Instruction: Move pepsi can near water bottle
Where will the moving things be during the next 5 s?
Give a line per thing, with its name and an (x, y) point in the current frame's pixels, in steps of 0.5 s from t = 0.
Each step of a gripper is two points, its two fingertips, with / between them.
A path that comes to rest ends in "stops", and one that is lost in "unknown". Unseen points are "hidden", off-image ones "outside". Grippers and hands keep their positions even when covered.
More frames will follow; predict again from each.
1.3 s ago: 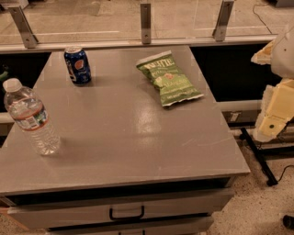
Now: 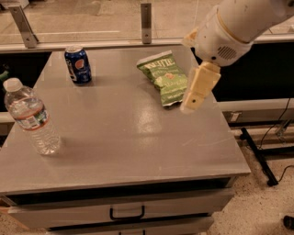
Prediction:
blue pepsi can: (78, 66) (78, 66) (78, 66) (78, 66) (78, 66) (78, 66) (78, 66) (78, 66) (76, 62) (74, 58) (69, 62)
robot gripper with yellow fingers: (185, 111)/(183, 42) (161, 100)/(158, 30) (132, 93)/(134, 28) (104, 88)/(111, 31) (85, 84)/(96, 34) (72, 82)/(86, 38) (65, 81)/(79, 43) (68, 75)/(76, 50) (68, 67)/(72, 52) (65, 62)/(69, 46) (60, 67)/(64, 50)

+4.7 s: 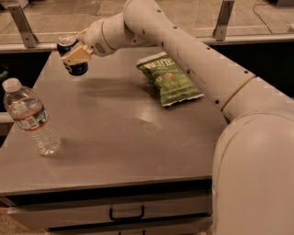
blue pepsi can: (73, 56) (67, 64) (63, 78) (68, 87) (71, 95) (74, 103) (74, 109) stops
robot gripper with yellow fingers: (64, 61)/(68, 44) (58, 71)/(62, 52) (55, 84)/(58, 64) (60, 93)/(64, 71) (64, 101)/(67, 79) (68, 109)/(70, 86) (70, 115)/(71, 92) (74, 124)/(67, 90) (85, 129)/(69, 83) (95, 111)/(84, 58) (105, 93)/(98, 33)

